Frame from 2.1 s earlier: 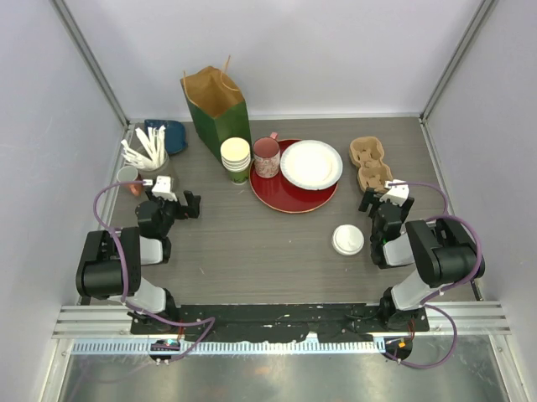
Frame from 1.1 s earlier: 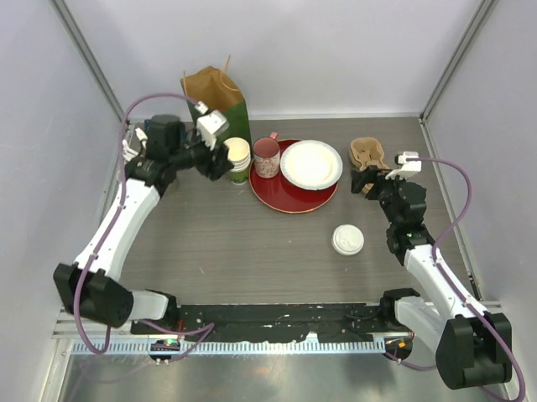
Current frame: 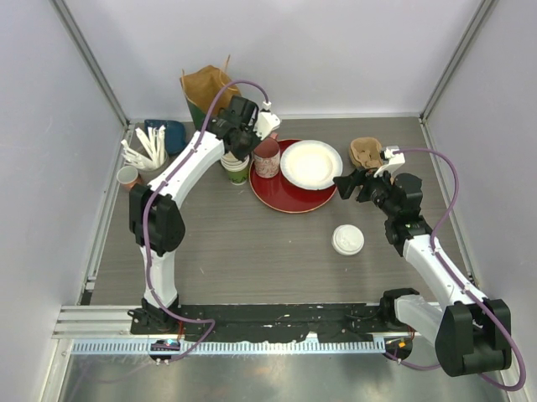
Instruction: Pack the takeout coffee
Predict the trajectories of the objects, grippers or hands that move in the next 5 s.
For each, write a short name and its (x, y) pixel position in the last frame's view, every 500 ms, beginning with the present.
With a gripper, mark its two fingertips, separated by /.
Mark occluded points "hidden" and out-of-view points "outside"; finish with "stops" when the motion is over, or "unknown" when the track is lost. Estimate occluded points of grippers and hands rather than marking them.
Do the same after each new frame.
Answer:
green paper cup: (236, 157) (236, 157) (235, 151) (233, 140) (236, 163) (246, 224) hidden (253, 234) stops
robot's left gripper: (244, 153)/(246, 155) (245, 157)/(245, 157) (244, 153)/(244, 153) (238, 143)/(238, 143) (258, 189)/(258, 189) (252, 234)/(253, 234) (257, 229)/(259, 249) (245, 149)/(258, 173) (239, 156)/(247, 167) (240, 156)/(244, 161) (242, 164)/(242, 164)

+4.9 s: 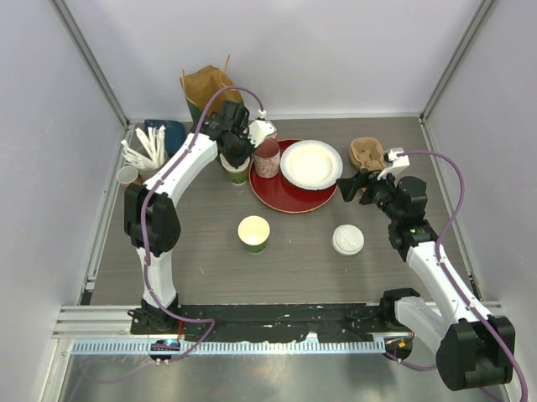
green paper cup: (237, 161) (234, 167) (236, 167) hidden (200, 194) (198, 222) (200, 225) stops
robot's left gripper: (241, 163)/(242, 164) (238, 161)/(238, 161) (241, 171)/(241, 171) (231, 134)/(231, 134) (203, 200)/(203, 200) (206, 221)/(206, 221) (209, 225)/(209, 226) (205, 217)/(216, 233) (205, 210)/(217, 226) stops
robot's right gripper: (339, 180)/(360, 177) (339, 180)/(361, 177) (340, 180)/(361, 177) (340, 180)/(361, 177) (339, 180)/(361, 178) (337, 178)/(359, 177) (339, 206)/(360, 203) (332, 225)/(345, 223) (331, 237)/(343, 235) (333, 238)/(340, 236) (337, 238)/(342, 237)

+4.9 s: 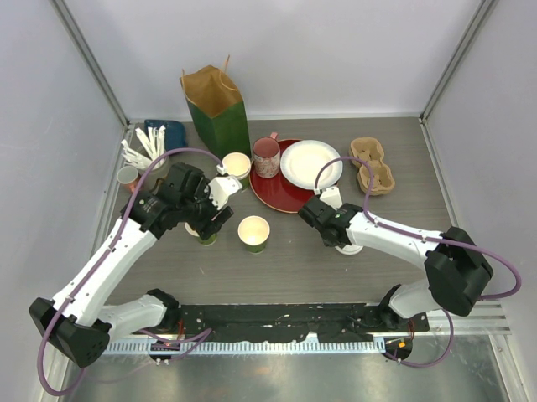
white cup lid: (348, 239) (349, 238) (350, 237) (351, 237) (351, 237) hidden hidden hidden hidden hidden (269, 224)
robot's left gripper: (207, 212)/(219, 228) (208, 213)/(220, 230) (208, 211)/(220, 229) (208, 211)/(220, 228) (208, 204)/(221, 221) (211, 200)/(224, 217) (211, 199)/(223, 217) (212, 198)/(224, 217) (213, 198)/(225, 217) (210, 198)/(223, 213) (183, 187)/(201, 193)
robot's right gripper: (337, 238)/(343, 237) (337, 239)/(339, 239) (338, 237)/(338, 237) (347, 226)/(359, 226) (323, 229)/(342, 213) (342, 249)/(349, 236) (343, 246)/(348, 236) (346, 242)/(347, 241) (347, 238)/(347, 238) (333, 218)/(333, 218) (265, 223)/(265, 223)

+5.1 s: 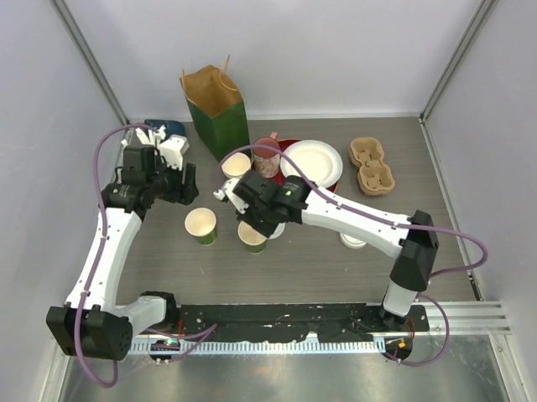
white cup lid: (269, 224) (257, 229) (254, 229) stops
robot's left gripper: (179, 187)/(198, 192) (179, 187)/(198, 192) (179, 187)/(198, 193) (179, 187)/(197, 193) (181, 187)/(199, 193) (184, 189)/(202, 195) (213, 201)/(215, 201) (243, 221)/(243, 221) (248, 228)/(248, 228) (246, 220)/(246, 221) (241, 234)/(241, 234)
robot's right gripper: (262, 229)/(262, 229) (247, 232)/(247, 232) (249, 237)/(249, 237) (246, 237)/(246, 237) (244, 239)/(244, 239) (242, 243)/(245, 234) (244, 225)/(244, 225) (258, 216)/(258, 216) (257, 220)/(257, 220) (254, 218)/(254, 218) (249, 226)/(249, 226)

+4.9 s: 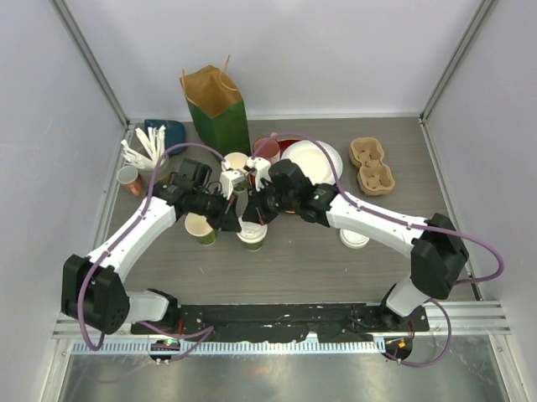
green paper cup: (252, 233) (285, 219) stops
white cup lid: (252, 228) hidden (286, 213) stops
robot's left gripper: (241, 229)/(241, 229) (240, 236)/(240, 236) (241, 223)/(241, 224) (241, 224)/(241, 224) (241, 222)/(241, 222) (225, 205)/(237, 216) (222, 201)/(234, 213) (225, 203)/(236, 216) stops
robot's right gripper: (244, 218)/(244, 218) (260, 236)/(260, 236) (262, 203)/(262, 203) (282, 214)/(282, 214) (278, 198)/(279, 197) (326, 212)/(337, 201) (360, 244)/(362, 230) (364, 246)/(364, 236) (360, 240)/(360, 238) (359, 239)/(359, 239) (360, 235)/(360, 235)

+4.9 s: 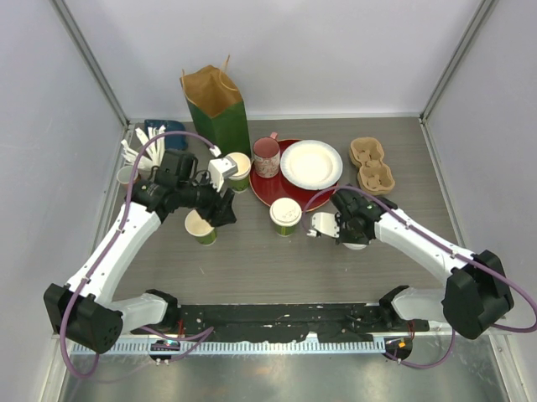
green paper cup: (201, 226) (201, 226) (201, 226) (214, 228) (227, 230) (238, 231) (238, 231) (238, 231) hidden hidden hidden
robot's left gripper: (225, 206)/(236, 219) (186, 195)/(201, 202) (179, 213)/(192, 217) (205, 223)/(205, 224) (228, 221)/(228, 221) (221, 209)/(234, 222) (177, 199)/(195, 206) (181, 206)/(199, 213) stops
robot's right gripper: (360, 236)/(360, 236) (354, 210)/(354, 210) (353, 213)/(353, 213) (355, 212)/(355, 212) (340, 210)/(340, 210) (314, 211)/(314, 211) (256, 222)/(256, 222) (245, 231)/(245, 231) stops

